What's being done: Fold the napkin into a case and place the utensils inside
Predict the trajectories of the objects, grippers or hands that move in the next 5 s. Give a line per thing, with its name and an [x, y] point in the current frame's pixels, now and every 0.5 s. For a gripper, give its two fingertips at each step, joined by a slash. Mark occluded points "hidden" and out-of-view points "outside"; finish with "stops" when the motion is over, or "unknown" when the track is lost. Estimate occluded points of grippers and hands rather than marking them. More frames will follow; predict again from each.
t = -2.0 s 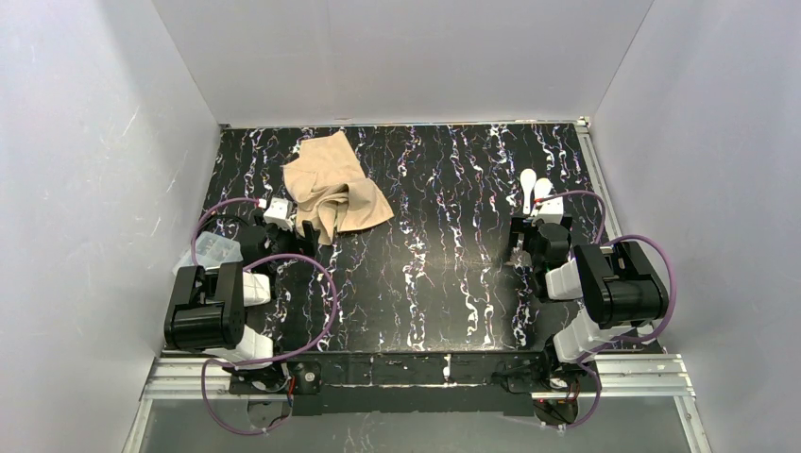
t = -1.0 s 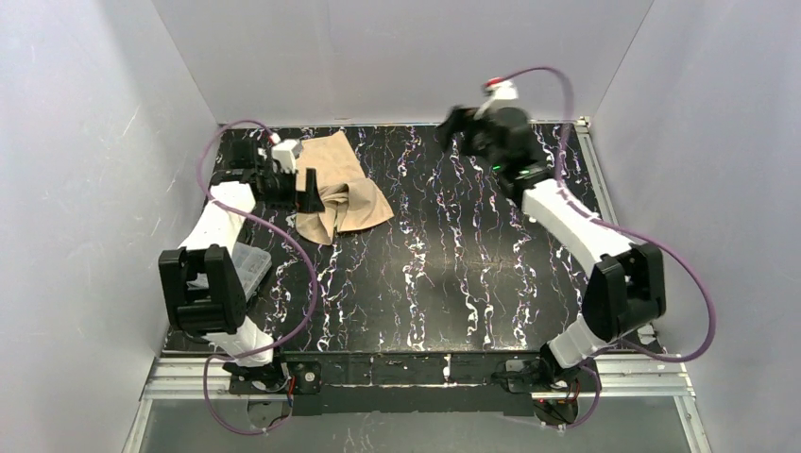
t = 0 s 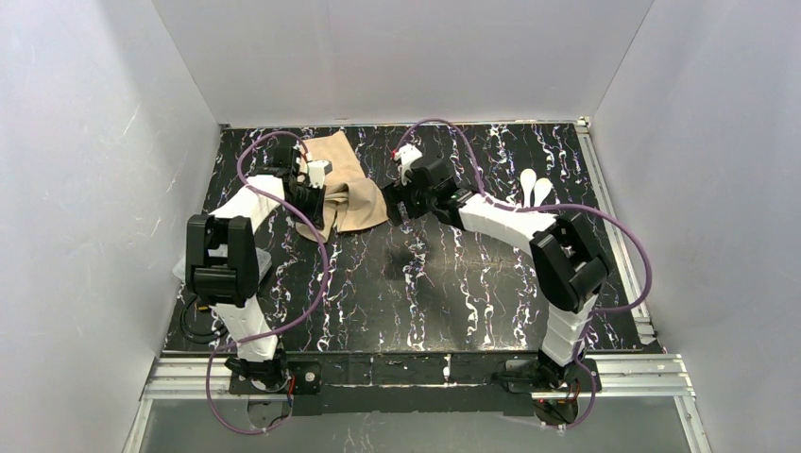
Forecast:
beige cloth napkin: [334, 189] [330, 188] [329, 189] [340, 196] [348, 200] [348, 201] [349, 201] [357, 189] [384, 144] [392, 141] [400, 162]
robot's left gripper: [321, 226]/[322, 226] [300, 216]/[301, 216] [290, 210]/[291, 211] [289, 213]/[290, 214] [292, 219]/[293, 220] [292, 224]/[293, 225] [292, 224]/[293, 225] [292, 196]/[293, 197] [300, 142]/[301, 143] [270, 85]/[272, 86] [289, 99]/[290, 101]
robot's right gripper: [388, 214]/[414, 200] [360, 232]/[380, 212] [356, 239]/[373, 221] [400, 222]/[418, 211] [407, 216]/[429, 206] [411, 211]/[427, 205] [411, 215]/[411, 215] [426, 170]/[426, 170] [493, 104]/[493, 104] [522, 59]/[522, 59] [497, 72]/[497, 72]

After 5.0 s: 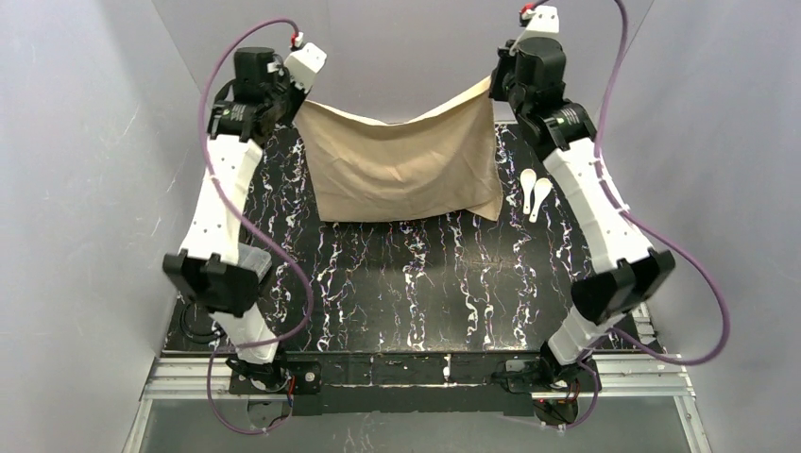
beige cloth napkin: [400, 163] [397, 127] [403, 151] [411, 252] [411, 270] [412, 262] [413, 254] [413, 252] stops
robot's left gripper: [288, 100]/[290, 101] [302, 31]/[303, 32] [290, 135]/[291, 137] [306, 281]/[306, 282] [312, 289]/[312, 290] [322, 236]/[322, 237] [325, 224]/[325, 226] [325, 215]/[325, 216] [324, 213]/[328, 219] [325, 210]/[326, 211] [324, 205]/[325, 206]
robot's right gripper: [498, 72]/[498, 72] [502, 25]/[502, 25] [513, 152]/[513, 152] [508, 270]/[508, 270] [504, 285]/[504, 285] [503, 239]/[503, 239] [498, 220]/[498, 220] [497, 210]/[497, 210] [495, 211]/[495, 211] [497, 209]/[497, 209] [499, 203]/[499, 203]

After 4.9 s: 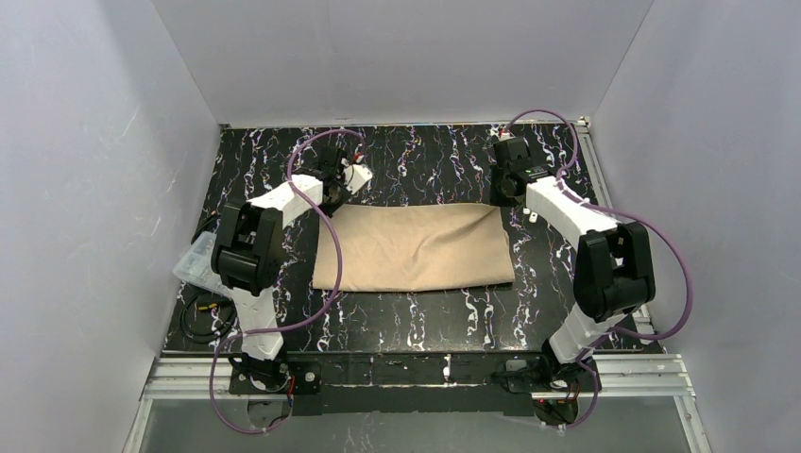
robot's left gripper: [325, 206]/[325, 207] [315, 192]/[332, 218] [344, 250]/[354, 266] [344, 268]/[350, 278] [342, 269]/[347, 276] stops
robot's right gripper: [499, 202]/[499, 202] [484, 202]/[512, 204] [461, 213]/[485, 216] [422, 272]/[427, 273] [442, 278]/[452, 283] [473, 277]/[485, 286] [502, 276]/[524, 289] [503, 276]/[524, 292] [511, 282]/[512, 283] [506, 274]/[528, 291] [514, 288]/[515, 289]

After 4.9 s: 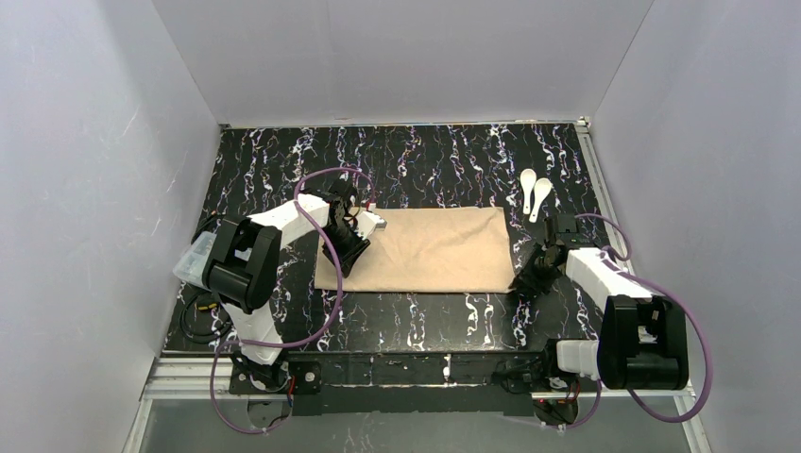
beige cloth napkin: [416, 249] [413, 248] [395, 249] [378, 249] [373, 249] [368, 250] [363, 249] stops
robot's left gripper: [342, 269]/[345, 274] [338, 245]/[348, 256] [313, 276]/[320, 280] [316, 273]/[320, 275] [316, 273]/[318, 274] [308, 270]/[309, 270] [310, 272]/[311, 272] [310, 272]/[311, 272] [310, 272]/[311, 272] [300, 259]/[302, 259] [295, 248]/[298, 248]
robot's right gripper: [512, 287]/[516, 290] [508, 258]/[508, 258] [441, 240]/[441, 240] [375, 245]/[375, 245] [344, 236]/[344, 236] [328, 247]/[328, 247] [322, 262]/[322, 262] [313, 269]/[313, 269] [311, 278]/[311, 278] [301, 280]/[317, 276] [328, 223]/[342, 222]

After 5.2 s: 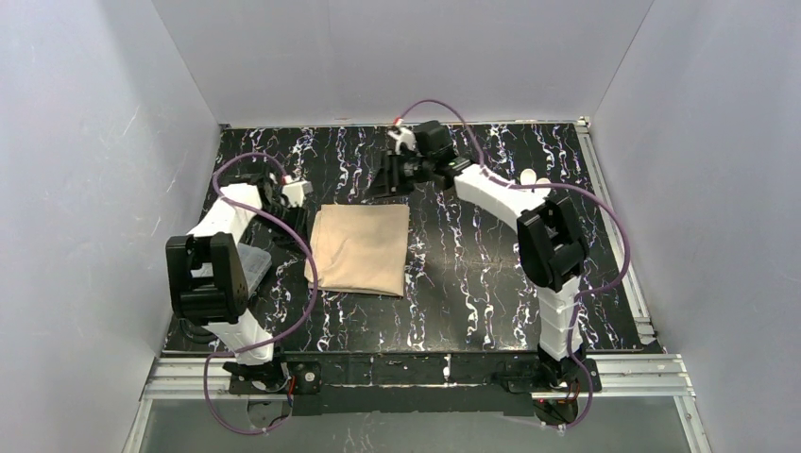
robot's left gripper: [307, 253]/[310, 254] [311, 278]/[313, 279] [303, 279]/[304, 279] [311, 251]/[314, 252] [346, 277]/[348, 278] [331, 291]/[333, 292] [330, 289]/[332, 290] [329, 287]/[331, 289] [328, 285]/[329, 286] [328, 283]/[329, 284] [330, 228]/[340, 235]
robot's right gripper: [365, 198]/[372, 198] [390, 229]/[390, 229] [384, 226]/[391, 228] [376, 257]/[378, 257] [376, 287]/[378, 287] [377, 283]/[378, 284] [352, 279]/[353, 280] [360, 281]/[362, 283] [390, 218]/[392, 219] [401, 236]/[403, 237] [410, 244]/[414, 246]

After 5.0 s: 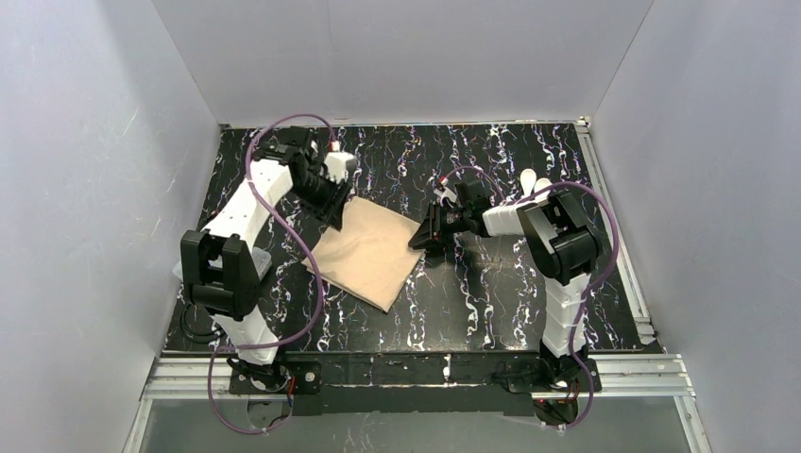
robot's left gripper: [329, 221]/[339, 228] [340, 214]/[346, 216] [351, 195]/[360, 199] [356, 195]/[364, 199] [358, 202]/[361, 204] [358, 201]/[359, 202] [360, 197]/[361, 198] [362, 215]/[363, 215] [378, 248]/[379, 248] [384, 265]/[385, 266] [384, 276]/[385, 277]
robot's right gripper: [410, 244]/[414, 246] [394, 241]/[400, 243] [378, 260]/[382, 262] [376, 264]/[379, 265] [376, 265]/[379, 266] [376, 266]/[379, 267] [377, 265]/[380, 266] [382, 247]/[387, 249] [420, 237]/[428, 241] [433, 237]/[439, 240] [426, 216]/[431, 219]

